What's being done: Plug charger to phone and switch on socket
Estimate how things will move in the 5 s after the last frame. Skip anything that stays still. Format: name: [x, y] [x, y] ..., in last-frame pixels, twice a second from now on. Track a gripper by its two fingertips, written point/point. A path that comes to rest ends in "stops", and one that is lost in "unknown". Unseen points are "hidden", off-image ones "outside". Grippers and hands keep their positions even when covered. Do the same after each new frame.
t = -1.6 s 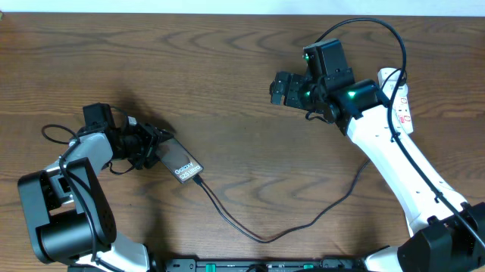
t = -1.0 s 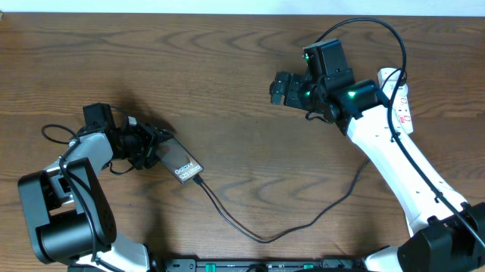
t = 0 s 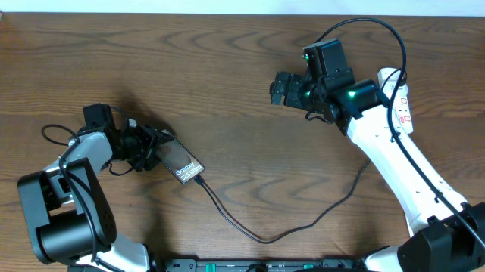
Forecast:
robot's left gripper: [164, 156]/[172, 139] [165, 157]/[171, 143] [165, 157]/[170, 147] [167, 155]/[170, 149] [167, 158]/[171, 148] [167, 158]/[171, 148] [166, 159]/[172, 146] [165, 161]/[176, 135] [157, 152]/[173, 130] [131, 114]/[155, 101] [129, 113]/[154, 101]
robot's right gripper: [272, 88]/[307, 96] [272, 88]/[308, 96] [273, 89]/[308, 97] [273, 89]/[308, 97] [273, 89]/[308, 97] [273, 89]/[308, 97] [273, 89]/[308, 97] [273, 89]/[308, 97] [274, 92]/[310, 101] [275, 88]/[312, 93] [415, 46]/[452, 66]

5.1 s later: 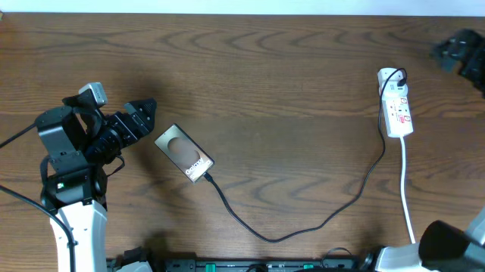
robot's right gripper: [439, 50]/[475, 72] [437, 78]/[464, 100] [409, 87]/[434, 102] [393, 81]/[419, 90] [385, 88]/[410, 96] [382, 87]/[407, 95] [381, 87]/[407, 94] [378, 90]/[404, 98] [376, 93]/[401, 101] [377, 95]/[403, 103] [396, 89]/[428, 98]

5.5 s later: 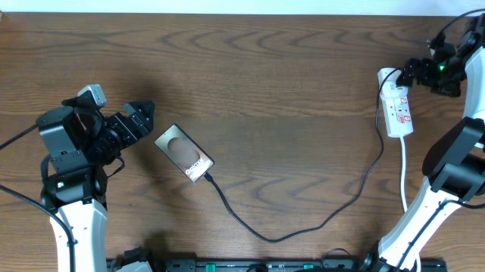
robot's right gripper: [398, 81]/[431, 89] [379, 88]/[408, 94] [377, 87]/[405, 93] [374, 90]/[402, 97] [374, 90]/[402, 98] [373, 90]/[401, 98] [373, 90]/[401, 98] [371, 92]/[399, 101] [368, 94]/[395, 107] [383, 105]/[411, 122] [395, 108]/[425, 127]

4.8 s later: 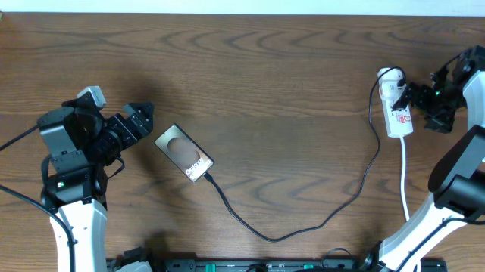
robot's right gripper: [395, 107]/[425, 125] [395, 114]/[425, 133] [395, 116]/[425, 136] [395, 116]/[425, 136] [394, 117]/[425, 136] [400, 111]/[431, 131] [429, 77]/[467, 98] stops

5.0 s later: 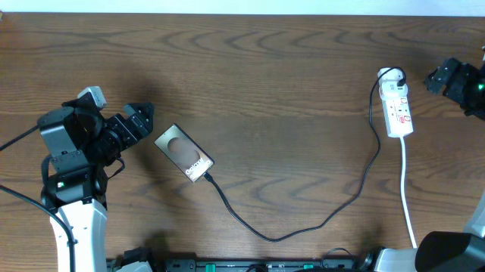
robot's left gripper: [126, 119]/[152, 105] [123, 120]/[154, 107] [106, 137]/[145, 127] [118, 152]/[154, 146] [120, 157]/[156, 152] stops
robot's right gripper: [429, 77]/[467, 98] [429, 77]/[467, 98] [429, 77]/[467, 98] [429, 77]/[467, 98] [429, 77]/[467, 98] [429, 77]/[467, 98] [429, 77]/[467, 98] [432, 64]/[471, 84] [379, 48]/[423, 49] [358, 109]/[401, 104] [355, 146]/[397, 144]

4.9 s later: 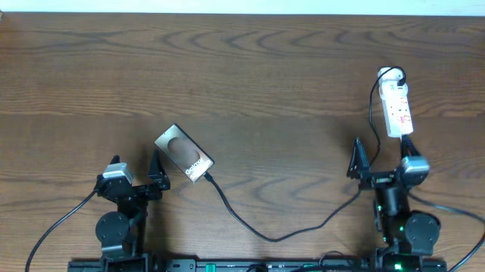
robot's left gripper: [120, 157]/[157, 152] [120, 157]/[157, 152] [120, 157]/[157, 152] [120, 157]/[157, 152] [120, 157]/[157, 152] [120, 157]/[157, 152] [120, 157]/[157, 152] [123, 156]/[159, 152] [133, 156]/[169, 154] stops
robot's right gripper: [357, 141]/[400, 138] [352, 155]/[393, 153] [351, 156]/[394, 152] [351, 156]/[395, 152] [357, 154]/[400, 154] stops

